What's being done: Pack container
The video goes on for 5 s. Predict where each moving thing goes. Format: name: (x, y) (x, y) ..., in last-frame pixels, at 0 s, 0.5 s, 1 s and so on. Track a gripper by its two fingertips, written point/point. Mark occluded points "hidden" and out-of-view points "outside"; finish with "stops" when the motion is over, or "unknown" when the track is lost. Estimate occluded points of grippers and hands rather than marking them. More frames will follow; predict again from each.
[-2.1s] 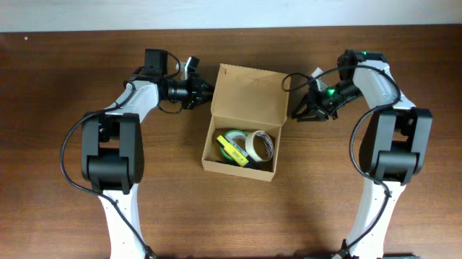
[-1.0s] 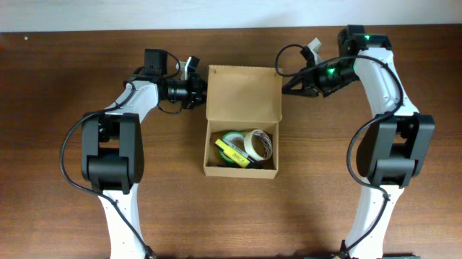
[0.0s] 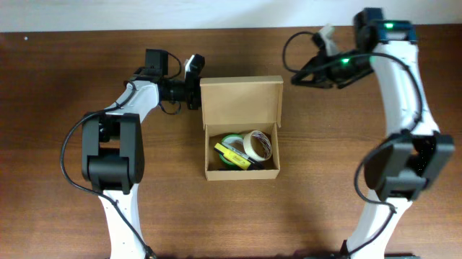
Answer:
cardboard box with lid: (242, 128) (243, 143) (244, 157) (244, 157) (244, 157) (244, 157) (245, 160) (245, 161) (243, 157) stops
robot's left gripper: (226, 93)/(226, 93) (238, 112)/(238, 112) (238, 128)/(238, 128) (215, 148)/(215, 148) (187, 132)/(187, 132) (111, 128)/(111, 128) (73, 147)/(73, 147) (70, 148)/(75, 147) (66, 148)/(73, 147) (37, 150)/(70, 143) (2, 174)/(41, 161)
robot's right gripper: (294, 82)/(295, 82) (323, 81)/(325, 81) (329, 95)/(332, 96) (294, 111)/(297, 110) (251, 150)/(254, 148) (263, 175)/(266, 173) (262, 178)/(265, 176) (264, 184)/(266, 182) (256, 154)/(260, 152) (288, 83)/(298, 78) (442, 119)/(456, 118)

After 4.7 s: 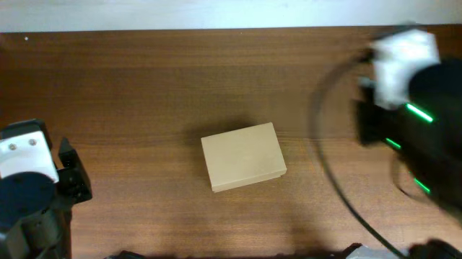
robot's left gripper: (31, 150)/(68, 141) outside/(16, 195) outside/(7, 232) outside/(16, 225) stops
robot's right gripper: (352, 80)/(366, 75) (447, 153)/(459, 153) (426, 187)/(446, 188) (406, 186)/outside (406, 186)/outside (412, 181)/outside outside (396, 144)/(437, 154) (362, 144)/(396, 153) (349, 149)/(382, 159) (347, 151)/(379, 161)

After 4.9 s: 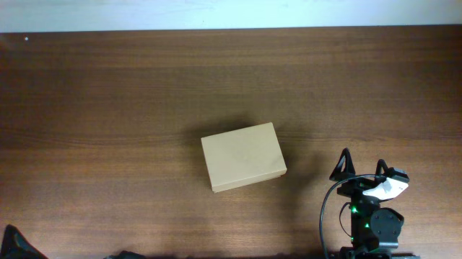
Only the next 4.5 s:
robot's left gripper: outside/(15, 226) outside/(15, 226) outside/(17, 219) outside/(8, 166) (85, 161)/(119, 150) (112, 167)/(141, 156) stops

